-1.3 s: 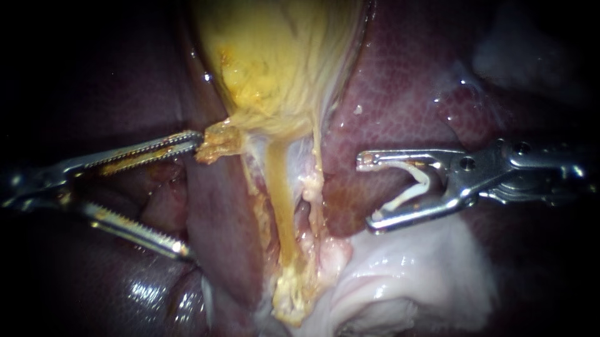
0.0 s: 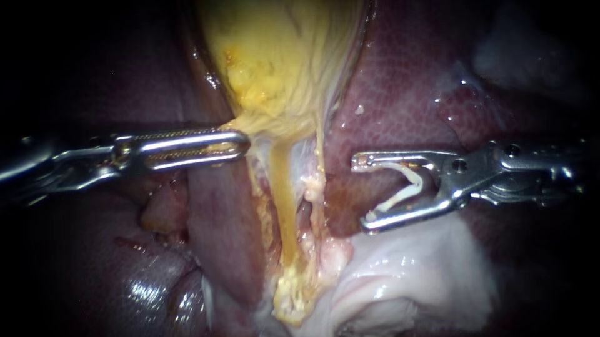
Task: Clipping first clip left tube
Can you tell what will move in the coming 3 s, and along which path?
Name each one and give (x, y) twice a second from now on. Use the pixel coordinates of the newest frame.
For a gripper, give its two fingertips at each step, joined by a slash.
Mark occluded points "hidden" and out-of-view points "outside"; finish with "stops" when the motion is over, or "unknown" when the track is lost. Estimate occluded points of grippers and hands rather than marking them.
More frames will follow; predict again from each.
white surgical clip: (398, 185) (383, 197) (328, 230) (303, 246) (293, 260) (281, 269) (269, 277)
yellow gallbladder with duct: (278, 81) (269, 77) (266, 79) (266, 81) (265, 81) (265, 76) (266, 75)
left gripper: (246, 138)/(248, 146) (210, 123)/(215, 132) (199, 127)/(203, 136) (199, 133)/(203, 142) (197, 130)/(201, 139) (197, 118)/(201, 126) (203, 113)/(207, 123)
right gripper: (352, 162)/(363, 226) (339, 172)/(349, 236) (291, 209)/(299, 263) (271, 227)/(275, 279) (262, 241)/(268, 293) (243, 252)/(260, 303) (232, 263)/(246, 307)

